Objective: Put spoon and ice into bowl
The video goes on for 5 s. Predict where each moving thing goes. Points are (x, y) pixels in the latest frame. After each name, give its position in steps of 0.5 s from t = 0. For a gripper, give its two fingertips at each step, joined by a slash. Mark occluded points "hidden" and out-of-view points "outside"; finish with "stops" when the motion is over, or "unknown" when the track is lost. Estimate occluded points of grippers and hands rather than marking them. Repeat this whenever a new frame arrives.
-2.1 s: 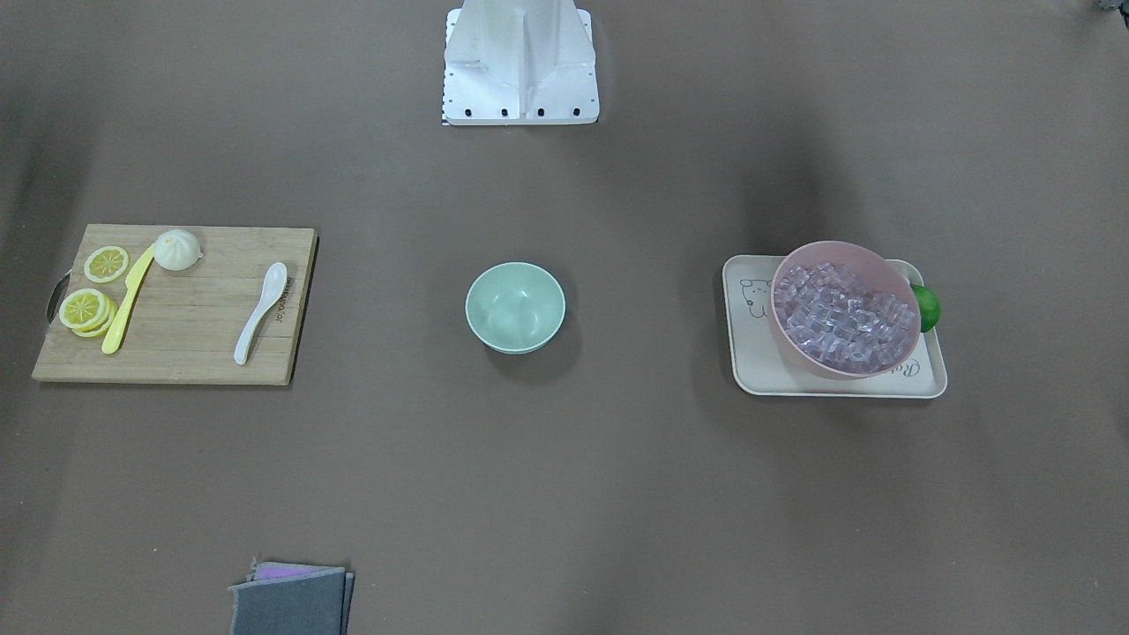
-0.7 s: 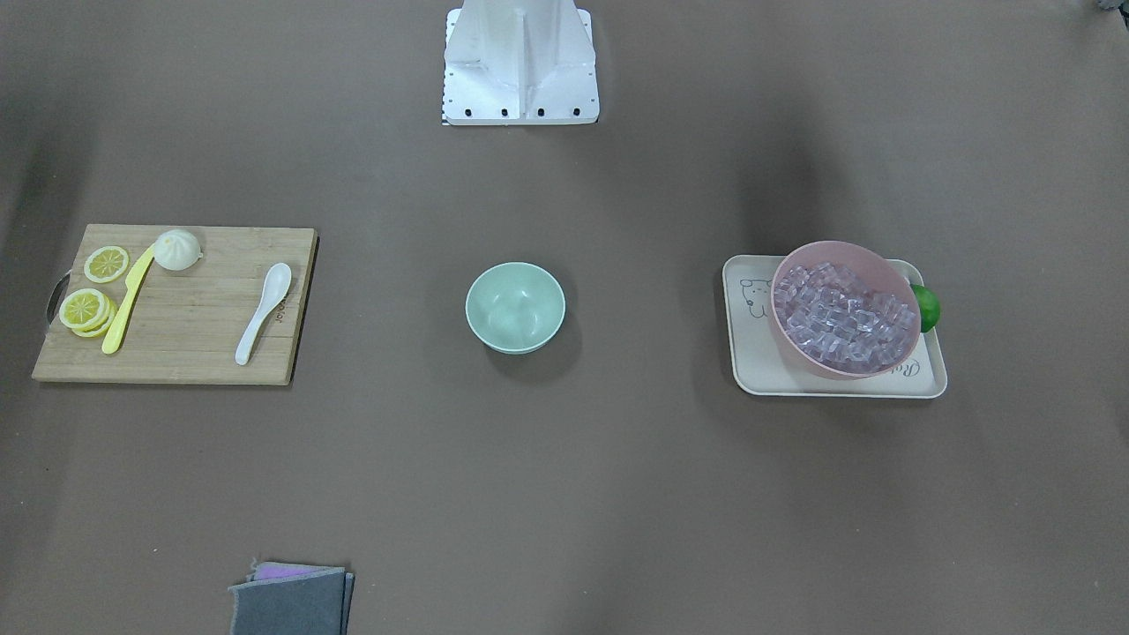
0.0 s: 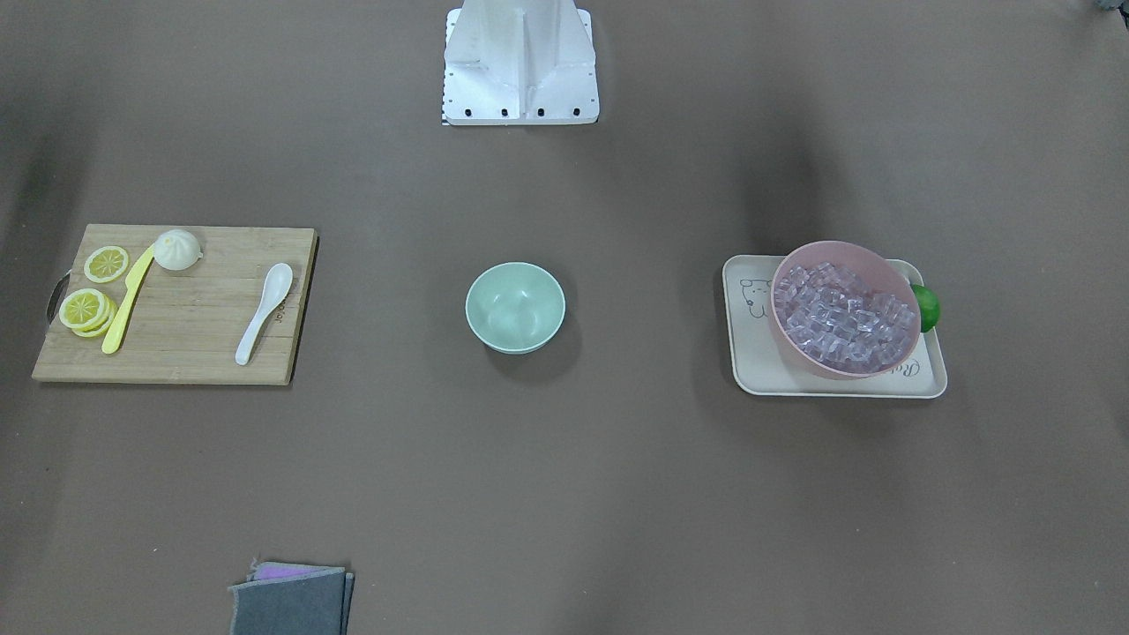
white spoon: (265, 310) (265, 310) (265, 310) (265, 310) (265, 310) (265, 310) (265, 310) (265, 310) (264, 310) (266, 308) (302, 300)
robot's left gripper: outside outside/(1127, 180) outside/(1111, 170) (1123, 212)/(1072, 189) (1061, 247)/(1007, 228) (1001, 268)/(946, 255) (947, 281)/(890, 268) (938, 283)/(882, 272) (936, 283)/(880, 271) (932, 283)/(876, 273) (896, 293)/(839, 289)
robot's right gripper: outside outside outside outside (8, 281)/outside (153, 309)/(88, 311) (236, 322)/(174, 319) (266, 324)/(210, 320) (276, 334)/(238, 330) (270, 330)/(259, 329) (299, 321)/(289, 320)

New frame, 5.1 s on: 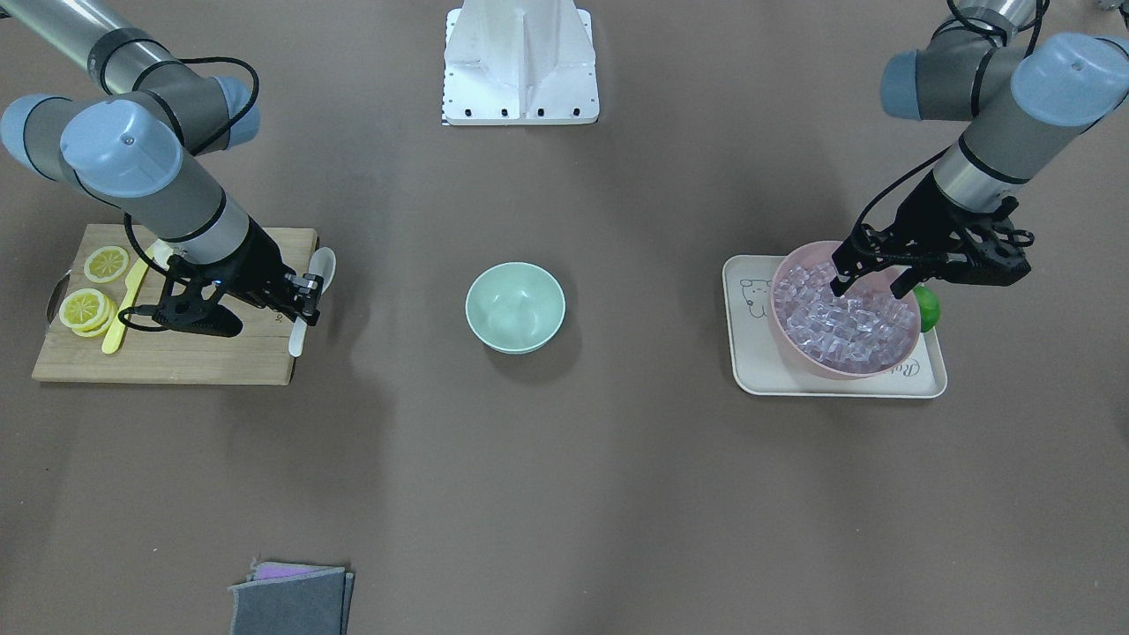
white spoon: (312, 298) (385, 303) (457, 308) (496, 314) (501, 322) stops
clear ice cube: (870, 319) (870, 319) (870, 319) (870, 319) (870, 319) (870, 319) (848, 313) (797, 309) (688, 312) (578, 315) (529, 312)
robot's left gripper: (891, 295)/(835, 292) (889, 307)/(835, 301) (887, 317)/(835, 311) (895, 322)/(848, 316) (887, 321)/(850, 317) (877, 322)/(856, 319) (869, 317)/(853, 315) (797, 310)/(780, 306) (642, 290)/(626, 286) (549, 287)/(533, 283) (569, 287)/(517, 274)
robot's right gripper: (316, 321)/(306, 320) (410, 313)/(400, 311) (484, 329)/(473, 326) (503, 337)/(493, 334) (505, 348)/(495, 344) (519, 349)/(484, 337) (502, 324)/(447, 308) (380, 298)/(324, 287) (262, 295)/(203, 289) (128, 283)/(64, 282) (63, 269)/outside

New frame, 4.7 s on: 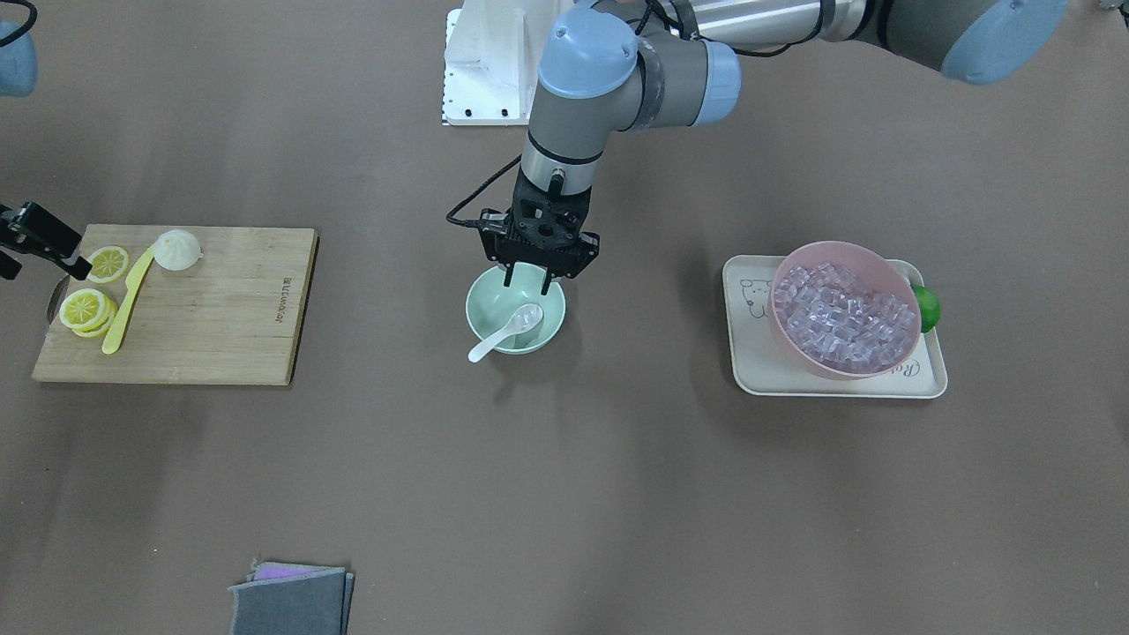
robot's left gripper: (536, 290)/(515, 285) (637, 279)/(571, 259) (830, 269)/(755, 252) (1061, 234)/(980, 218) outside/(1068, 193) outside/(1097, 188) outside/(1115, 177) outside/(1125, 169) stops
robot's right gripper: (88, 275)/(24, 275) (42, 265)/outside outside outside outside outside outside outside outside stops

